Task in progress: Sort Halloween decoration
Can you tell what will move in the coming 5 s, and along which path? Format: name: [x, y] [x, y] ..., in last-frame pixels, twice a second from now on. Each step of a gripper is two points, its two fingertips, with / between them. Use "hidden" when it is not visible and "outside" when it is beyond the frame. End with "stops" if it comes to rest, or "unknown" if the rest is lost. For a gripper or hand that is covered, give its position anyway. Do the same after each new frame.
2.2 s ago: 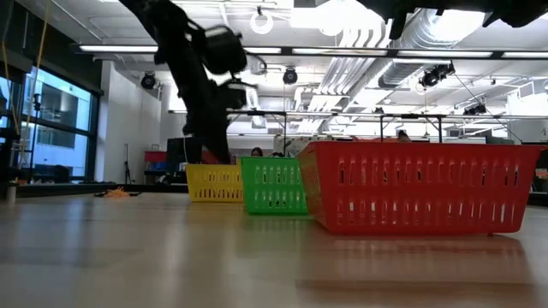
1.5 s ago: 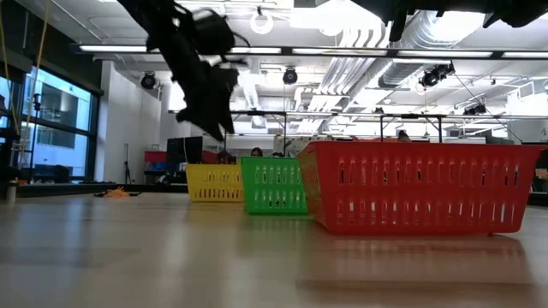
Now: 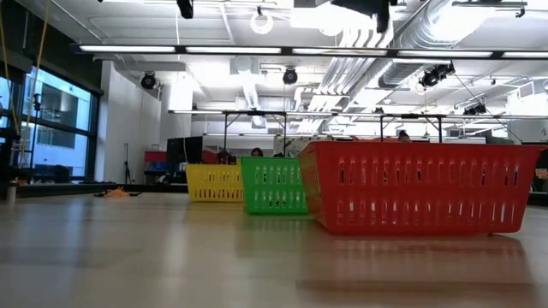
small dark Halloween decoration: hidden hidden hidden hidden hidden hidden hidden [325, 46] hidden hidden [283, 24]
robot's right gripper: outside/[332, 7] [390, 133]/[406, 137] [411, 184]/[431, 190] [408, 186]/[428, 194] [405, 196]/[425, 203] [417, 199]/[421, 200] [392, 184]/[392, 184] [321, 45]/[321, 45] outside outside [291, 13]/[291, 13]

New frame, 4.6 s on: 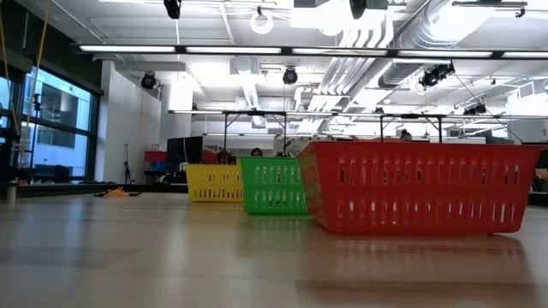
small dark Halloween decoration: hidden [283, 24] [270, 144] hidden hidden hidden hidden hidden hidden hidden hidden
robot's left gripper: outside outside outside outside outside outside outside outside outside outside [210, 29]/[214, 21]
robot's right gripper: outside [288, 36]/[288, 36] [275, 146]/[275, 146] [282, 180]/[282, 180] [282, 182]/[282, 182] [281, 182]/[281, 182] [284, 134]/[280, 138] [355, 89]/[353, 97] outside/[344, 3] outside outside/[344, 1]

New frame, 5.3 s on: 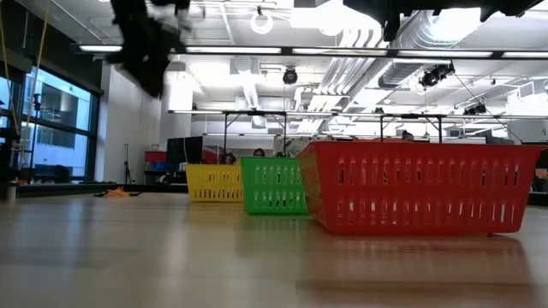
black spider ring: [100, 195] [100, 195] [100, 195] [106, 186] [111, 177] [116, 170] hidden hidden hidden hidden [282, 150]
robot's left gripper: [151, 99]/[158, 99] [90, 166]/[97, 169] [101, 184]/[108, 186] [96, 195]/[103, 198] [103, 189]/[104, 189] [119, 160]/[119, 160] [211, 45]/[211, 45] outside outside [261, 74]/[261, 74] [276, 160]/[276, 160]
robot's right gripper: outside/[344, 2] outside/[343, 5] [340, 1]/[339, 17] [339, 2]/[338, 18] [339, 2]/[338, 18] [339, 0]/[338, 17] outside outside outside outside outside

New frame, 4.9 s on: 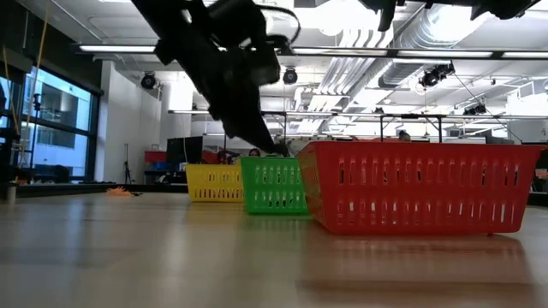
robot's left gripper: [275, 150]/[275, 150] [274, 171]/[274, 171] [275, 161]/[276, 158] [248, 54]/[253, 44] [224, 3]/outside outside outside [223, 2]/outside stops
robot's right gripper: outside outside outside outside outside outside outside [397, 107]/[409, 111] [452, 173]/[462, 173] [447, 190]/[447, 191] [443, 201]/[443, 201]

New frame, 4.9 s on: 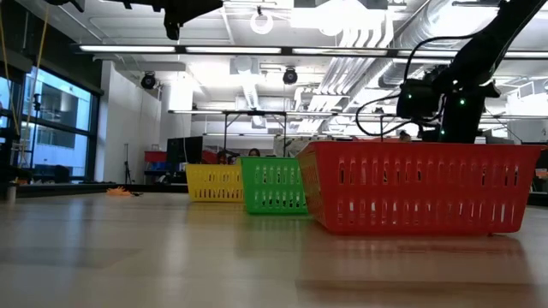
robot's left gripper: [223, 3]/outside [223, 3]/outside [223, 3]/outside [223, 3]/outside [223, 3]/outside [223, 3]/outside [223, 9]/outside [223, 10]/outside [222, 12]/outside [222, 15]/outside [221, 21]/[222, 3]
robot's right gripper: [445, 200]/[445, 200] [428, 197]/[428, 197] [404, 170]/[404, 170] [422, 164]/[428, 167] [429, 184]/[456, 193] [419, 201]/[442, 208] [418, 201]/[439, 207] [425, 203]/[439, 207] [427, 193]/[440, 196] [416, 184]/[429, 187] [404, 178]/[416, 181]

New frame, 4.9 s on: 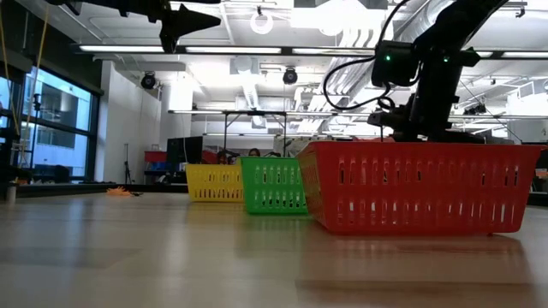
robot's right gripper: [404, 178]/[415, 181] [418, 181]/[438, 183] [418, 185]/[442, 188] [424, 211]/[449, 211] [433, 209]/[442, 208] [388, 175]/[395, 175] [313, 86]/[316, 90] [308, 80]/[311, 84] [308, 159]/[313, 161] [327, 191]/[333, 193] [306, 179]/[311, 183]

